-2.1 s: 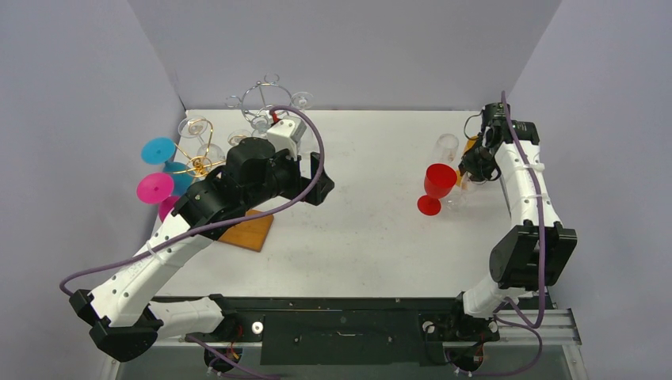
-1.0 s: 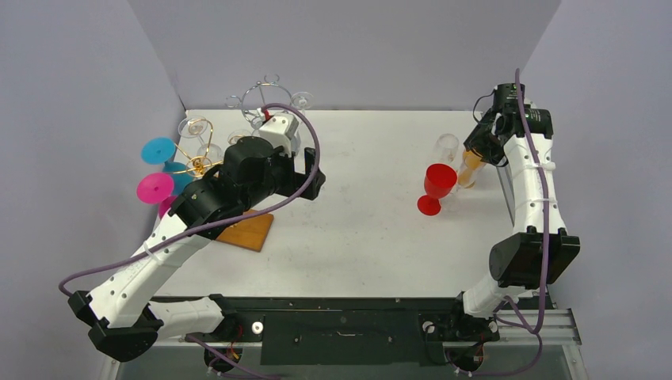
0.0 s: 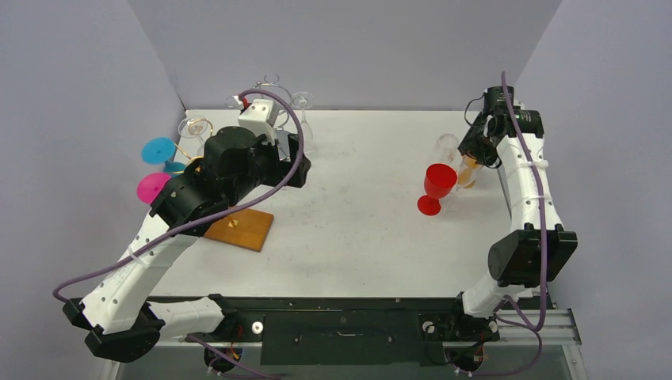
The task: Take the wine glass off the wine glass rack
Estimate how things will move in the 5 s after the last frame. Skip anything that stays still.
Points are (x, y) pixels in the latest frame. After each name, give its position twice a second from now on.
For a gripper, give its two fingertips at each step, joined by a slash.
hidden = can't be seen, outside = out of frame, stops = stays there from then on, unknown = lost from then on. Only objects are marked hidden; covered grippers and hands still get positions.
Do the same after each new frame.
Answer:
robot's left gripper: (273, 157)/(308, 162) (268, 156)/(303, 160) (267, 156)/(303, 161) (268, 157)/(303, 162) (268, 157)/(303, 162) (268, 157)/(303, 162) (268, 157)/(303, 162) (246, 143)/(285, 145) (154, 165)/(199, 150) (131, 203)/(173, 180) (132, 207)/(166, 177)
robot's right gripper: (465, 155)/(474, 160) (463, 158)/(467, 160) (468, 161)/(468, 161) (470, 160)/(470, 160) (470, 159)/(470, 160) (468, 158)/(471, 160) (468, 151)/(475, 155) (465, 127)/(487, 139) (386, 130)/(408, 137) (368, 149)/(389, 153) (367, 155)/(388, 158)

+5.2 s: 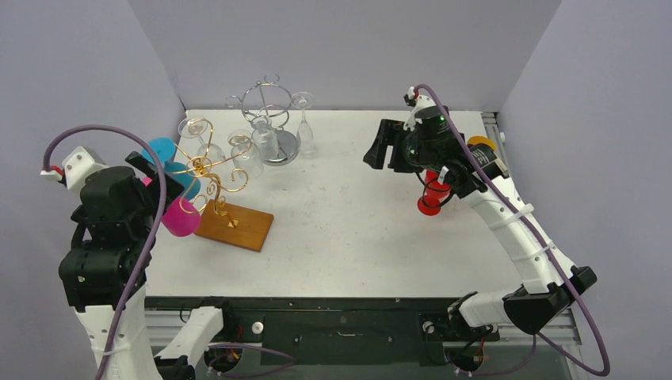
pink wine glass: (173, 208) (173, 208) (174, 207) (174, 206) (172, 204) (165, 208) (160, 209) (156, 206) (153, 206) stops
robot's left gripper: (136, 210)/(167, 178) (149, 212)/(166, 188) (158, 204)/(165, 190) (157, 202)/(161, 192) (160, 198)/(163, 192) (159, 197)/(159, 194) (157, 192)/(157, 192) (154, 190)/(154, 190) (149, 191)/(149, 191) stops

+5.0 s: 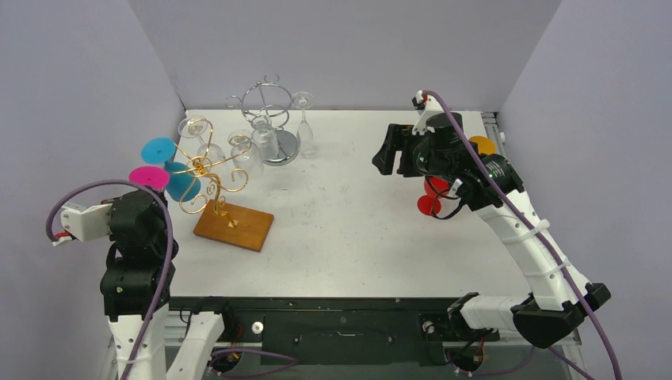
pink wine glass: (151, 203) (153, 199) (159, 196) (170, 198) (175, 210) (181, 229) (207, 245) (235, 233) (250, 203) (271, 167) (298, 130)
robot's left gripper: (147, 187)/(147, 187) (149, 178)/(149, 178) (153, 176)/(153, 176) (165, 175)/(165, 175) (168, 192)/(168, 192) (169, 216)/(169, 216) (199, 235)/(199, 235) (224, 216)/(224, 216) (234, 191)/(234, 191) (244, 134)/(244, 134) (285, 109)/(285, 109)
robot's right gripper: (374, 159)/(396, 159) (374, 160)/(396, 159) (374, 160)/(396, 160) (375, 160)/(397, 159) (374, 160)/(397, 159) (373, 160)/(396, 160) (372, 161)/(395, 161) (373, 156)/(395, 158) (369, 152)/(390, 155) (373, 138)/(392, 145) (365, 134)/(381, 146)

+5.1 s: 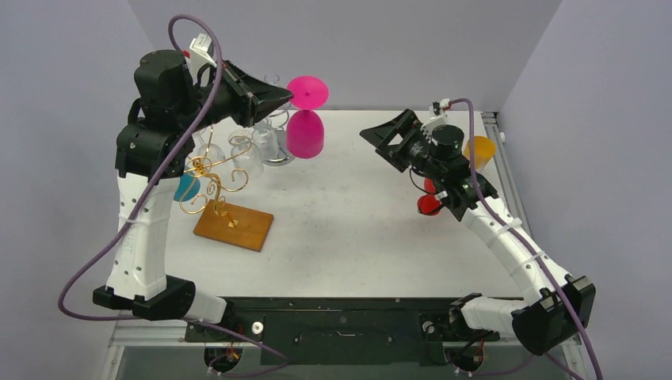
pink wine glass: (306, 120) (338, 93) (352, 81) (361, 86) (377, 100) (403, 99) (413, 111) (408, 135) (407, 152) (403, 162) (403, 163)
robot's left gripper: (291, 94)/(291, 94) (318, 61)/(318, 61) (327, 54)/(327, 54) (336, 58)/(336, 58) (334, 76)/(333, 71) (317, 131)/(323, 106) (291, 152)/(317, 147) (263, 161)/(293, 165) (262, 165)/(293, 169) stops
robot's right gripper: (363, 132)/(375, 146) (385, 102)/(373, 117) (388, 99)/(374, 114) (386, 96)/(370, 106) (387, 99)/(385, 99) (397, 97)/(397, 97) (408, 94)/(408, 94) (393, 135)/(393, 135) (394, 148)/(394, 148) (391, 157)/(391, 157) (387, 158)/(394, 159)

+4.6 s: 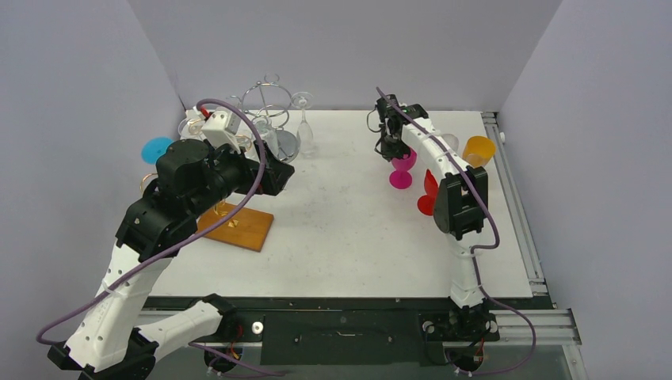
blue wine glass: (173, 171) (173, 171) (173, 171) hidden hidden (173, 171) (173, 171) (171, 171) (170, 171) (162, 167) (153, 169)
robot's left gripper: (261, 164)/(292, 168) (259, 164)/(291, 167) (256, 163)/(289, 165) (231, 153)/(267, 149) (147, 155)/(186, 135) (128, 175)/(152, 146) (145, 160)/(155, 140) (148, 155)/(154, 141) (151, 155)/(154, 149) (154, 156)/(154, 155) (149, 152)/(149, 152)
robot's right gripper: (391, 159)/(391, 159) (386, 158)/(395, 159) (389, 145)/(403, 147) (396, 127)/(419, 130) (386, 132)/(411, 136) (367, 149)/(392, 152) (367, 158)/(390, 160) (364, 163)/(387, 165) stops

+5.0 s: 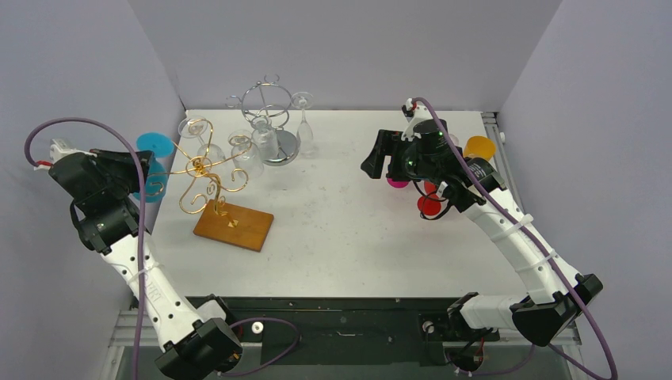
blue wine glass: (152, 169) (154, 161) (161, 156) (165, 155) (169, 157) (171, 170) (154, 178) (125, 163) (123, 116) (197, 52) (278, 40)
robot's left gripper: (149, 152)/(149, 152) (147, 144)/(147, 144) (151, 140)/(151, 140) (155, 140)/(155, 140) (161, 144)/(161, 144) (164, 156)/(164, 156) (153, 171)/(153, 171) (126, 160)/(126, 160) (114, 106)/(114, 106) (200, 38)/(200, 38) (300, 34)/(300, 34)
robot's right gripper: (363, 165)/(385, 167) (364, 165)/(385, 166) (364, 165)/(385, 166) (363, 165)/(385, 167) (361, 167)/(383, 168) (360, 168)/(381, 169) (359, 169)/(380, 169) (358, 170)/(379, 170) (359, 170)/(381, 171) (368, 149)/(390, 151) (400, 102)/(417, 114)

